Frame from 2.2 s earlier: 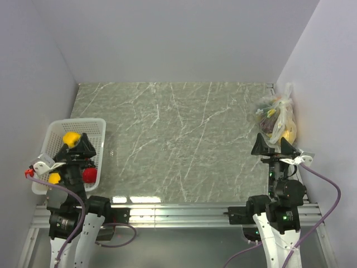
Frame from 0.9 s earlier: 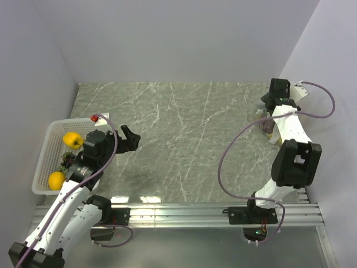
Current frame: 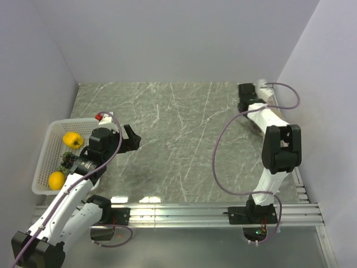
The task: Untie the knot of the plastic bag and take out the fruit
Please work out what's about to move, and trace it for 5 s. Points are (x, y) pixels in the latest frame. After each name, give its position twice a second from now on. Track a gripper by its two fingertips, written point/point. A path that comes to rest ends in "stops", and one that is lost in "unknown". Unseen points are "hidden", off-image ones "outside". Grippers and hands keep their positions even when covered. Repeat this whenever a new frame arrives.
clear plastic bag: (261, 114) (182, 132) (168, 149) (167, 150) (172, 150) (173, 150) (175, 150) (174, 145) (180, 146) (181, 147) (188, 146)
toy pineapple: hidden (168, 132) (166, 159) (166, 159) (167, 159) (167, 159) (168, 160) (167, 158) (176, 159) (178, 159) (187, 159)
long yellow fruit: hidden hidden hidden hidden (170, 141) hidden hidden (168, 140) (171, 142) (171, 143) (179, 144)
round pale yellow fruit: hidden (205, 123) (178, 129) (178, 129) (180, 130) (180, 130) (180, 130) (174, 126) (176, 127) (175, 128) (179, 131)
dark purple fruit: hidden hidden hidden hidden (189, 147) (189, 147) (189, 147) (186, 142) (189, 139) hidden hidden
robot's left gripper: (122, 140)/(140, 138) (127, 141)/(144, 138) (133, 128)/(150, 127) (160, 132)/(175, 135) (159, 137)/(174, 137) (165, 141)/(179, 139) (173, 147)/(178, 146) (161, 134)/(161, 134) (150, 131)/(150, 131) (156, 133)/(156, 133) (142, 131)/(142, 131)
robot's right gripper: (250, 114)/(250, 114) (181, 137)/(181, 137) (182, 155)/(191, 150) (177, 151)/(186, 145) (185, 157)/(185, 157) (187, 161)/(187, 161) (188, 160)/(188, 160) (197, 151)/(197, 151) (204, 140)/(213, 139) (177, 145)/(187, 137) (196, 140)/(196, 140)

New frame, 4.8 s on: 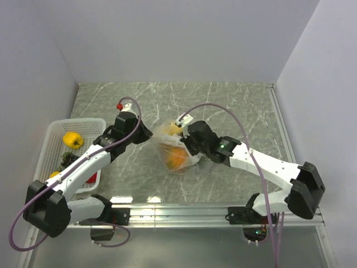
clear plastic bag: (180, 147) (203, 145) (203, 148) (202, 149) (201, 149) (196, 147) (185, 142) (182, 144) (186, 151) stops
toy pineapple: (178, 159) (203, 159) (208, 158) (203, 160) (202, 160) (198, 159) (190, 156) (185, 160) (187, 161) stops
brown kiwi: hidden hidden (190, 152) (186, 154) (185, 152) (181, 150) (173, 149) (167, 152) hidden hidden hidden
long yellow fruit: (170, 143) (195, 145) (194, 140) (190, 142) (189, 142) (184, 142) (175, 140) (170, 144) (172, 150) stops
round pale yellow fruit: (175, 128) (188, 136) (200, 126) (195, 127) (194, 127) (191, 128) (182, 127) (178, 131) stops
dark purple fruit: hidden (211, 136) hidden hidden hidden hidden (196, 144) (193, 146) hidden hidden hidden
robot's left gripper: (151, 133)/(151, 133) (135, 134)/(135, 134) (153, 134)/(167, 134) (179, 124)/(192, 134) (178, 131)/(186, 138) (164, 120)/(164, 120) (153, 126)/(153, 126) (149, 139)/(149, 139) (155, 149)/(155, 149) (151, 143)/(151, 143) (144, 146)/(159, 143)
robot's right gripper: (187, 144)/(187, 144) (221, 128)/(221, 128) (200, 133)/(200, 133) (197, 137)/(197, 137) (197, 137)/(197, 137) (204, 134)/(204, 134) (216, 130)/(216, 130) (214, 137)/(222, 136) (177, 133)/(185, 127) (189, 169)/(195, 165) (193, 172)/(200, 169)

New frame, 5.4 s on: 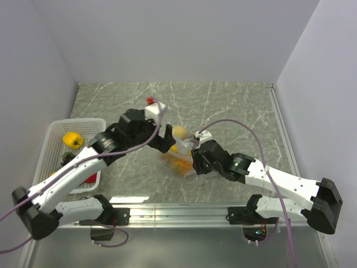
clear plastic bag: (184, 154) (183, 154) (179, 151) (178, 140) (178, 137) (178, 137) (178, 139) (181, 140) (180, 143) (180, 142) (177, 142)
toy pineapple: (185, 164) (185, 164) (185, 162) (185, 149) (186, 145) (187, 145) (187, 145) (187, 141) (186, 144) stops
brown kiwi: (168, 159) (168, 158) (167, 156) (167, 150) (168, 149) (168, 149) (168, 149) (169, 149) hidden hidden hidden
long yellow fruit: (173, 148) hidden (171, 144) (168, 139) (168, 137) (168, 137) (168, 137) hidden (166, 140) stops
round pale yellow fruit: (179, 133) (181, 134) (179, 132) (166, 125) (162, 123) (162, 123) hidden hidden (163, 123) (167, 122) (164, 123)
dark purple fruit: (194, 142) (194, 142) (194, 142) (185, 129) (182, 124) (182, 123) hidden hidden (178, 122) hidden (180, 123)
robot's left gripper: (159, 131)/(175, 142) (171, 141)/(179, 152) (149, 136)/(149, 136) (145, 130)/(148, 129) (145, 132)/(160, 132) (154, 119)/(170, 124) (169, 122)/(183, 132) (172, 128)/(174, 129) (151, 128)/(151, 128) (151, 121)/(168, 123) (169, 144)/(182, 150)
robot's right gripper: (193, 166)/(199, 163) (193, 165)/(199, 162) (199, 169)/(205, 168) (207, 145)/(213, 146) (201, 127)/(211, 126) (197, 128)/(209, 133) (195, 136)/(204, 142) (200, 144)/(200, 144) (205, 167)/(205, 167) (200, 147)/(212, 146) (193, 129)/(205, 127)

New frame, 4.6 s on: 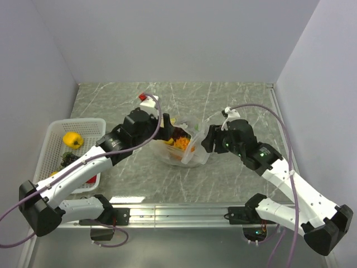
clear plastic bag: (180, 142) (176, 142) (178, 143) (181, 140) (183, 140) (184, 140) (184, 139) (183, 140) (182, 144) (178, 150) (175, 151)
toy pineapple: (184, 142) (185, 145) (187, 146) (186, 143) (186, 143) (186, 143) (185, 144) (180, 149) (175, 145) (177, 131) (155, 110)
brown kiwi: hidden hidden hidden hidden hidden hidden (160, 149) (160, 150) hidden hidden (163, 160)
long yellow fruit: (167, 140) (166, 140) (163, 140) hidden hidden hidden (166, 142) hidden hidden hidden (158, 151)
red grape bunch: (178, 134) hidden (174, 140) hidden hidden hidden hidden hidden hidden hidden (170, 147)
round pale yellow fruit: (168, 122) (163, 124) (161, 124) (160, 126) (160, 125) hidden hidden (162, 122) hidden hidden (158, 135)
robot's left gripper: (156, 123)/(173, 127) (170, 153)/(181, 158) (166, 170)/(177, 174) (181, 139)/(199, 146) (178, 132)/(194, 138) (183, 129)/(198, 135) (184, 135)/(197, 140) (187, 141)/(187, 141) (178, 142)/(178, 142) (190, 124)/(191, 124) (144, 82)/(144, 81)
robot's right gripper: (202, 143)/(213, 142) (189, 132)/(201, 130) (211, 147)/(211, 147) (211, 133)/(211, 133) (211, 130)/(211, 130) (213, 130)/(213, 130) (213, 129)/(213, 129) (214, 128)/(214, 128) (222, 125)/(222, 125) (208, 136)/(208, 136) (209, 143)/(209, 143)

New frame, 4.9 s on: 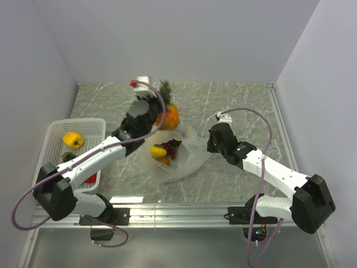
clear plastic bag: (175, 152) (173, 149) (173, 149) (175, 149) (175, 150) (171, 152) (169, 150) (170, 146) stops
toy pineapple: (167, 108) (97, 122) (82, 147) (78, 149) stops
round pale yellow fruit: (158, 136) (157, 134) (157, 134) (157, 134) (154, 134) hidden hidden (150, 132) (153, 126) (154, 126) (156, 126)
robot's left gripper: (163, 91)/(164, 91) (75, 114)/(75, 114) (61, 135)/(74, 121) (156, 114)/(171, 116) (172, 153)/(184, 156) (148, 170)/(165, 170) (152, 155)/(168, 154) (160, 153)/(176, 154) (160, 155)/(174, 156) (165, 148)/(178, 149) (133, 113)/(147, 110)

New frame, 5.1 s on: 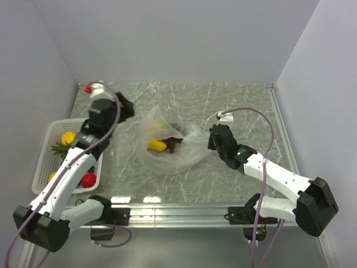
long yellow fruit: (157, 145) (157, 145) (157, 145) (157, 145) hidden hidden hidden hidden (171, 143) (152, 102) (76, 121)
red grape bunch: (172, 143) (172, 143) (172, 143) (172, 143) hidden (175, 142) (174, 142) (176, 141) (179, 140) (172, 146) (172, 147)
robot's left gripper: (119, 109)/(133, 104) (71, 138)/(82, 126) (67, 140)/(82, 125) (142, 121)/(158, 121) (172, 143)/(185, 146) (146, 141)/(163, 138) (153, 150)/(164, 148) (158, 147)/(164, 147) (167, 157)/(173, 159) (156, 116)/(162, 116) (85, 129)/(89, 123)
robot's right gripper: (211, 137)/(211, 137) (211, 137)/(211, 137) (211, 137)/(211, 137) (212, 137)/(212, 137) (212, 136)/(212, 136) (212, 136)/(212, 136) (211, 136)/(211, 136) (213, 136)/(213, 136) (214, 123)/(214, 123) (212, 135)/(212, 135) (211, 138)/(211, 138)

